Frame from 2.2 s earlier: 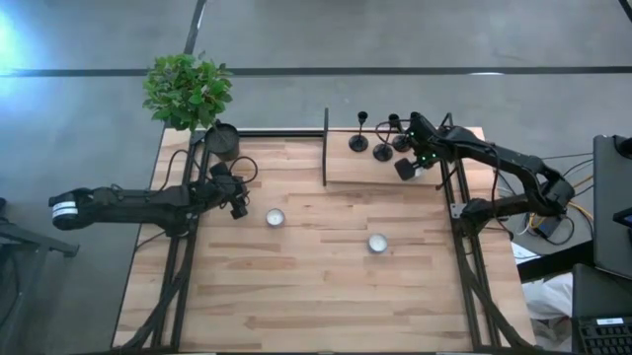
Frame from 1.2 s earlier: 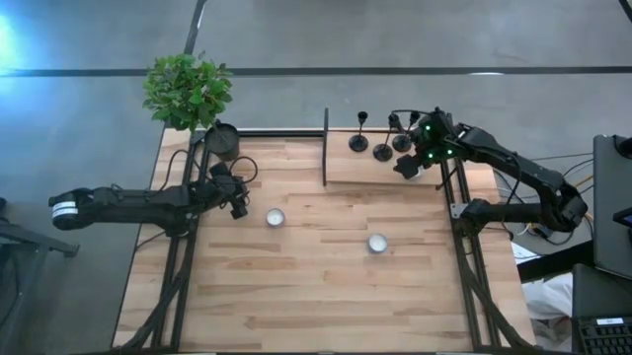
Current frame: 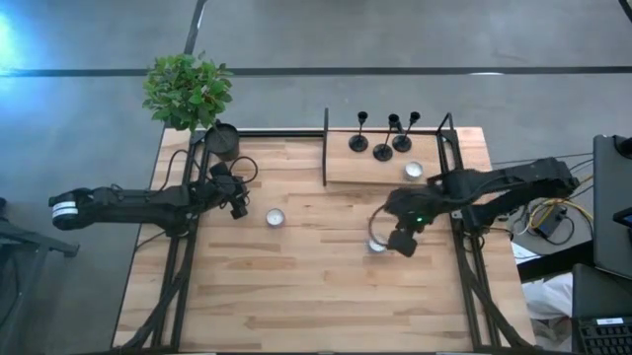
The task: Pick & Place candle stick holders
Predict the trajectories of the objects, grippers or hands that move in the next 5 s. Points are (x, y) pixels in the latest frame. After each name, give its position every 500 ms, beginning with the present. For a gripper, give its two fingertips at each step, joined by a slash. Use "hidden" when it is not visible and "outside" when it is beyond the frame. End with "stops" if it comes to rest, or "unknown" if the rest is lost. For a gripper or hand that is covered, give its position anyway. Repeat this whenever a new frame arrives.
robot's right gripper: (388, 247)/(396, 229) (373, 259)/(380, 240) (369, 247)/(374, 225) (372, 251)/(377, 230) (374, 255)/(380, 234) (374, 256)/(379, 236) (372, 255)/(378, 235) (372, 254)/(379, 234) (372, 251)/(379, 236) stops

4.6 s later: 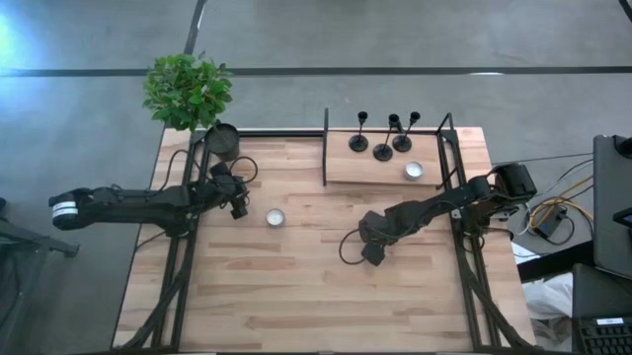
robot's right gripper: (370, 250)/(379, 237) (368, 247)/(378, 234) (368, 228)/(381, 218) (370, 197)/(384, 191) (373, 185)/(387, 180) (370, 179)/(383, 172) (374, 176)/(389, 170) stops

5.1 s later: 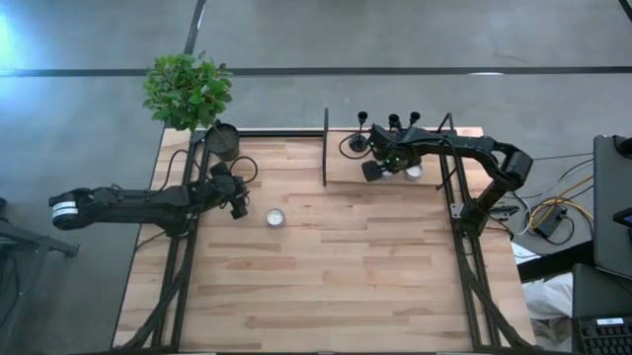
robot's right gripper: (376, 174)/(391, 169) (374, 174)/(390, 168) (370, 171)/(389, 165) (381, 166)/(400, 160) (384, 155)/(402, 150) (363, 182)/(375, 168) (342, 213)/(346, 204) (380, 205)/(380, 205) (397, 227)/(397, 227) stops

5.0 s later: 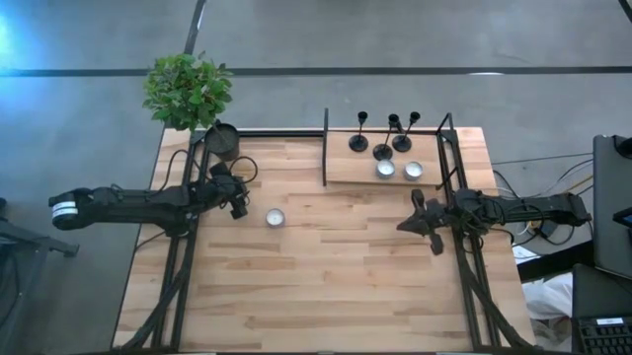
tealight candle in silver holder: (275, 218) (275, 218) (275, 218) (275, 218) (276, 218) (278, 219) (281, 220) (291, 223) (310, 223) (324, 225) (331, 225)
robot's left gripper: (243, 178)/(249, 191) (243, 178)/(249, 191) (249, 186)/(255, 198) (253, 208)/(256, 220) (257, 214)/(258, 228) (262, 209)/(262, 224) (272, 213)/(269, 229) (287, 217)/(283, 233) (306, 215)/(303, 231) (320, 218)/(316, 234) (327, 217)/(324, 233)
robot's right gripper: (396, 229)/(396, 229) (394, 214)/(394, 214) stops

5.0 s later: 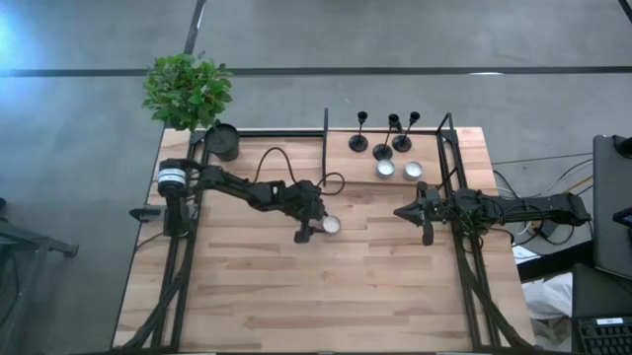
tealight candle in silver holder: (331, 225) (345, 226) stops
robot's left gripper: (327, 217)/(324, 233) (340, 217)/(337, 233) (338, 206)/(336, 223) (312, 202)/(312, 206) (288, 209)/(288, 210) (283, 211)/(283, 211) (278, 217)/(278, 217) stops
robot's right gripper: (393, 212)/(393, 212) (393, 212)/(393, 212) (393, 213)/(393, 213) (397, 201)/(397, 201) (391, 201)/(391, 198) (368, 216)/(370, 202) (351, 222)/(353, 204) (346, 230)/(347, 214) (346, 229)/(349, 208) (348, 233)/(351, 211) (349, 238)/(352, 217)

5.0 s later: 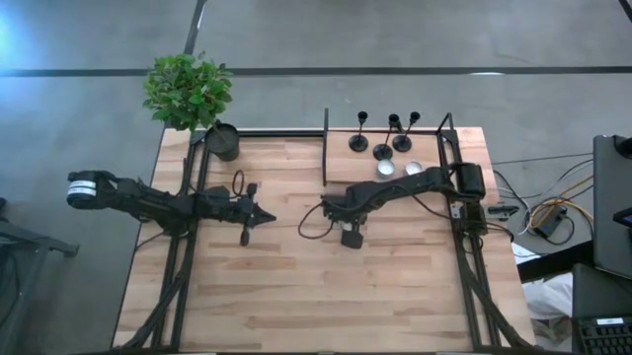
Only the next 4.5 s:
tealight candle in silver holder: (349, 224) (349, 224) (348, 222) (347, 215) (346, 208) hidden hidden hidden hidden hidden
robot's right gripper: (349, 238)/(352, 217) (344, 237)/(348, 217) (343, 234)/(348, 219) (343, 233)/(350, 219) (336, 221)/(345, 208) (341, 205)/(349, 192) (343, 193)/(352, 181) (343, 186)/(351, 174) (347, 180)/(355, 169) (347, 181)/(355, 169)

